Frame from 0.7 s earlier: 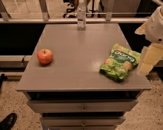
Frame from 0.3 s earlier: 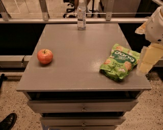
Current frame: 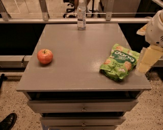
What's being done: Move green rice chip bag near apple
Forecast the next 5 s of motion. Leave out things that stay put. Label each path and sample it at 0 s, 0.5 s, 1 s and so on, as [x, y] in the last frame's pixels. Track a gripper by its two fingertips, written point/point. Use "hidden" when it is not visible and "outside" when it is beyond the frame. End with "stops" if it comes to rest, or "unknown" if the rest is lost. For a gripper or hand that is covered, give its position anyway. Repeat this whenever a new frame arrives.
green rice chip bag: [121, 62] [121, 62] [121, 62] [121, 62] [121, 62] [123, 60] [117, 57] [104, 55] [84, 58] [70, 59] [66, 58]
robot gripper with yellow fingers: [138, 74]/[137, 33] [125, 79]/[134, 43] [115, 83]/[128, 49] [108, 82]/[121, 53] [105, 74]/[117, 55] [108, 68]/[114, 58] [105, 63]/[110, 54] [95, 61]/[98, 53] [77, 67]/[79, 57] [64, 69]/[65, 59] [60, 67]/[61, 58]

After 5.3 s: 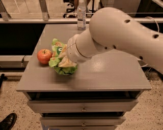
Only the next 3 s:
green rice chip bag: [64, 57] [61, 55] [60, 55] [60, 55] [60, 55] [60, 58] [60, 58]
red apple: [45, 56] [43, 56] [42, 56] [41, 56] [40, 56] [37, 58] [37, 58]
robot gripper with yellow fingers: [58, 66]/[59, 56] [56, 64]/[57, 56] [55, 64]/[56, 55] [56, 64]/[56, 54] [60, 67]/[58, 51] [72, 70]/[67, 35] [85, 62]/[83, 24]

